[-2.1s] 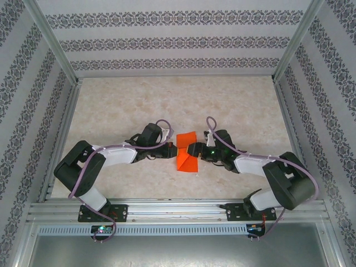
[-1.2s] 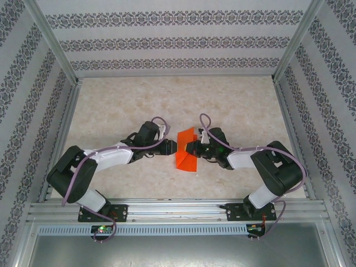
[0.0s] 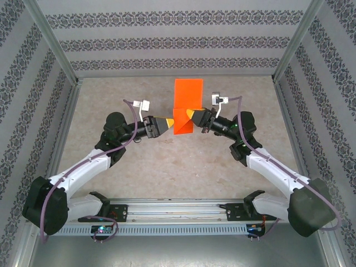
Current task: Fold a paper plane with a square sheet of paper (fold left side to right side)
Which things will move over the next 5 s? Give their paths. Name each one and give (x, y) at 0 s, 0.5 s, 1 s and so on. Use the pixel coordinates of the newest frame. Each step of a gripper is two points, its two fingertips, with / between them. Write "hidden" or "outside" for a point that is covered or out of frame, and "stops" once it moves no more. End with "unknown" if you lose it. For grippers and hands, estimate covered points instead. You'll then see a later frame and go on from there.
orange paper sheet: (187, 106) (184, 107) (181, 108) (176, 114) (167, 128) (159, 142) (158, 153) (165, 159) (168, 159) stops
robot's left gripper: (170, 120)/(174, 122) (175, 120)/(176, 121) (175, 121)/(175, 121) (170, 125)/(170, 125) (160, 134)/(160, 134) (154, 151)/(155, 151) (159, 161)/(159, 162) (168, 166)/(171, 166) (176, 165)/(185, 164) (166, 141)/(175, 139) (148, 140)/(158, 138)
robot's right gripper: (187, 111)/(187, 111) (181, 112)/(181, 112) (183, 113)/(183, 112) (199, 118)/(203, 117) (211, 130)/(228, 130) (223, 135)/(243, 139) (227, 137)/(246, 142) (227, 138)/(246, 144) (224, 140)/(242, 146) (214, 146)/(228, 151) (191, 160)/(193, 161)

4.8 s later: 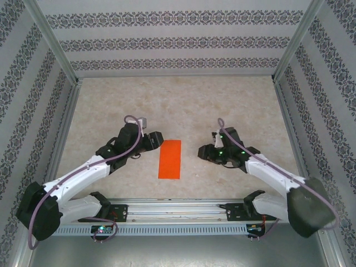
robot's left gripper: (153, 139)/(162, 137) (145, 141)/(155, 138) (143, 144)/(154, 141) (153, 151)/(161, 149) (159, 159)/(166, 157) (161, 161)/(167, 159) (164, 157)/(170, 155) (164, 157)/(171, 154) (165, 158)/(172, 156) (165, 155)/(171, 154) (167, 155)/(168, 155)
robot's right gripper: (198, 154)/(204, 156) (181, 159)/(181, 159) (179, 159)/(179, 159) (180, 159)/(181, 159) (181, 159)/(181, 159) (181, 159)/(181, 159) (181, 159)/(181, 159) (181, 159)/(181, 159) (181, 159)/(181, 159) (181, 159)/(181, 159) (183, 156)/(184, 157)

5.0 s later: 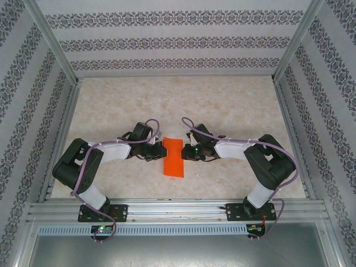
orange paper sheet: (174, 157) (174, 157) (174, 157) (174, 156) (174, 155) (175, 154) (175, 153) (176, 153) (176, 153) (177, 154) (180, 155)
robot's left gripper: (167, 155)/(168, 155) (168, 154)/(168, 154) (167, 154)/(168, 154) (168, 154)/(168, 154) (169, 155)/(169, 155) (169, 154)/(169, 154) (169, 155)/(170, 154) (159, 150)/(164, 147) (172, 145)/(174, 144) (175, 151)/(176, 151) (178, 152)/(179, 151)
robot's right gripper: (183, 156)/(184, 157) (186, 152)/(196, 152) (192, 152)/(208, 147) (183, 172)/(196, 157) (173, 184)/(181, 165) (168, 174)/(173, 165) (171, 170)/(171, 170) (174, 166)/(174, 166) (176, 169)/(176, 169) (178, 172)/(178, 172) (184, 169)/(184, 169)

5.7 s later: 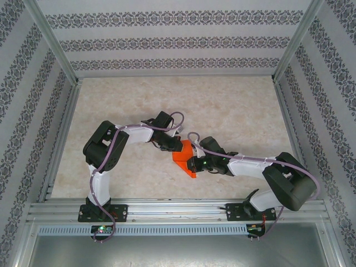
robot's left gripper: (182, 151)/(182, 151) (182, 152)/(182, 152) (182, 152)/(182, 152) (182, 152)/(182, 152) (182, 152)/(183, 152) (181, 146)/(183, 146) (174, 150)/(175, 150) (182, 157)/(183, 157) (183, 159)/(183, 159) stops

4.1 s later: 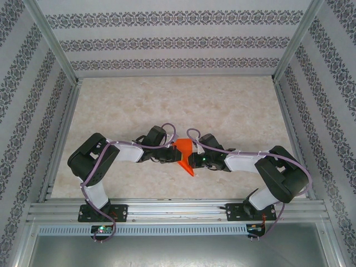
robot's right gripper: (189, 161)/(189, 161) (189, 161)/(189, 161) (189, 161)/(189, 161) (190, 157)/(196, 157) (191, 166)/(191, 166) (190, 172)/(190, 172) stops

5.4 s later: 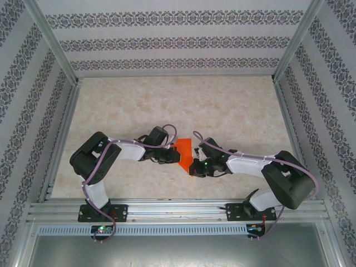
robot's left gripper: (180, 161)/(181, 161) (180, 160)/(180, 160) (181, 164)/(182, 164) (185, 167)/(186, 167) (185, 167)/(185, 167) (183, 164)/(183, 164) (171, 156)/(171, 156) (167, 147)/(167, 147) (181, 160)/(182, 160) stops

